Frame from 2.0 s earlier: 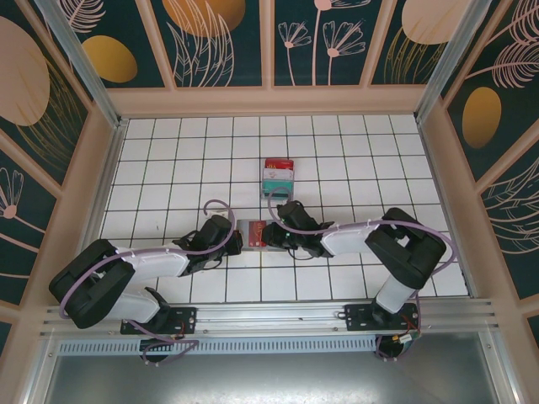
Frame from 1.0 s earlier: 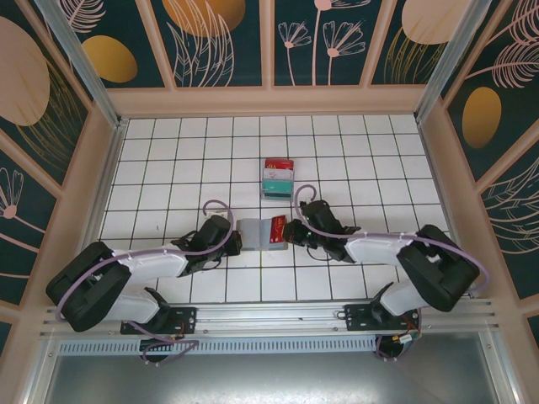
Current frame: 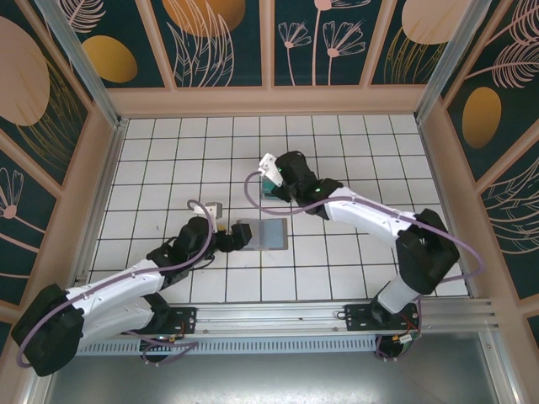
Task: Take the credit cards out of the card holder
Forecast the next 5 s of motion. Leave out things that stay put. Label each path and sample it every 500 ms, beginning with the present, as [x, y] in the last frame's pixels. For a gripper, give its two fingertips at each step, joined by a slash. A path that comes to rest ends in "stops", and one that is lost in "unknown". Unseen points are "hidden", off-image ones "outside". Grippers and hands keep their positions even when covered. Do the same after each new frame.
robot's left gripper: [225, 225]/[249, 223] [220, 225]/[243, 223] [219, 226]/[242, 224] [219, 226]/[242, 224] [219, 226]/[242, 224] [218, 228]/[242, 225] [218, 227]/[242, 226] [218, 229]/[242, 227] [228, 236]/[249, 234] [235, 237]/[254, 234] [238, 236]/[258, 233]
robot's right gripper: [281, 172]/[281, 172] [280, 167]/[280, 167] [284, 166]/[284, 165] [283, 165]/[283, 165] [283, 165]/[283, 165] [282, 169]/[282, 169] [286, 160]/[289, 153] [287, 154]/[292, 148] [291, 199]/[298, 197] [287, 236]/[290, 236] [285, 239]/[289, 239]

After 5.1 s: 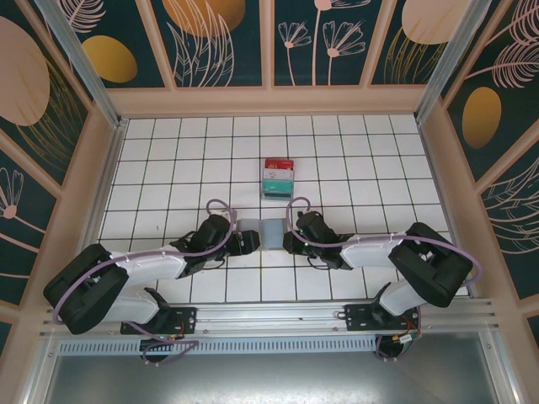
robot's left gripper: [239, 237]/[259, 234] [247, 236]/[266, 235] [247, 234]/[268, 233] [239, 235]/[257, 233] [245, 230]/[247, 230] stops
robot's right gripper: [285, 239]/[289, 239] [283, 239]/[287, 239] [283, 238]/[287, 239] [282, 231]/[289, 231] [266, 233]/[270, 233] [258, 233]/[262, 234] stops

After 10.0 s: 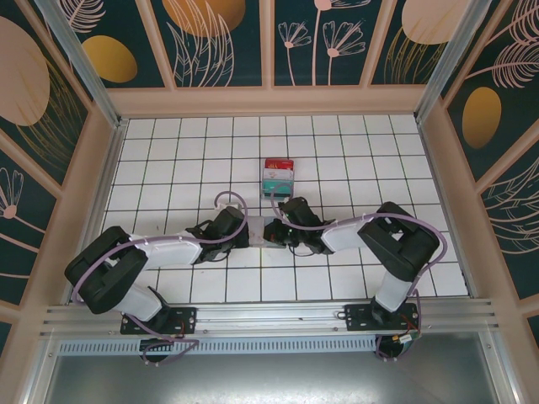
white patterned credit card: [255, 231] [254, 230] [254, 230] [254, 230] [254, 230] [255, 230] [258, 230] [260, 230] [260, 230] [275, 229] [285, 195]
robot's right gripper: [263, 233]/[264, 233] [262, 233]/[262, 233] [261, 233]/[262, 233] [263, 232]/[263, 232] [262, 231]/[264, 232] [263, 232]/[264, 232] [266, 232]/[266, 233] [266, 232]/[269, 232] [267, 232]/[268, 232] [283, 232]/[283, 232] [294, 203]/[294, 204]

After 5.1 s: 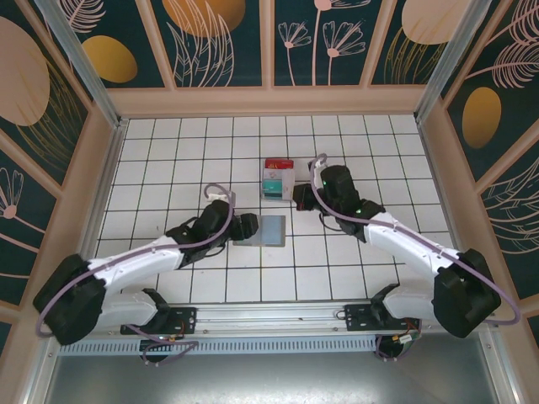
white patterned credit card: [288, 184] hidden hidden hidden hidden hidden [278, 175] stops
robot's left gripper: [234, 218]/[254, 216] [210, 216]/[234, 212] [199, 217]/[223, 212] [198, 219]/[222, 214] [197, 221]/[221, 215] [199, 222]/[224, 217] [218, 232]/[237, 230] [235, 233]/[250, 231] [237, 234]/[252, 232] [240, 234]/[255, 232] [244, 234]/[259, 233]
robot's right gripper: [294, 188]/[294, 188] [279, 169]/[279, 168] [282, 174]/[282, 174] [282, 181]/[282, 181] [285, 175]/[288, 168] [288, 166]/[293, 159] [286, 194]/[294, 190] [284, 224]/[291, 223] [279, 229]/[286, 229] stops

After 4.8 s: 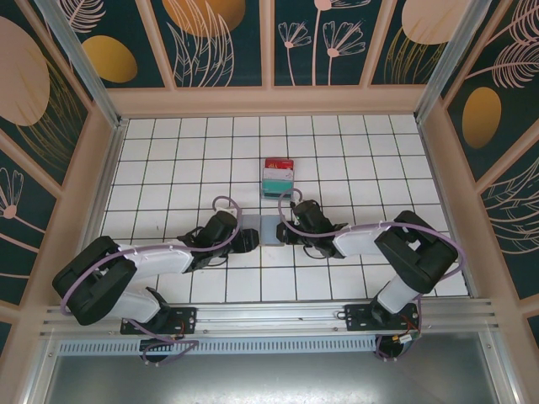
robot's left gripper: [244, 234]/[258, 233] [249, 233]/[263, 232] [263, 227]/[277, 227] [263, 221]/[274, 221] [241, 222]/[247, 222] [238, 226]/[241, 226] stops
robot's right gripper: [278, 230]/[284, 229] [278, 230]/[284, 229] [281, 225]/[288, 225] [286, 220]/[293, 220] [274, 220]/[278, 220] [260, 226]/[265, 226] [254, 227]/[259, 227] stops

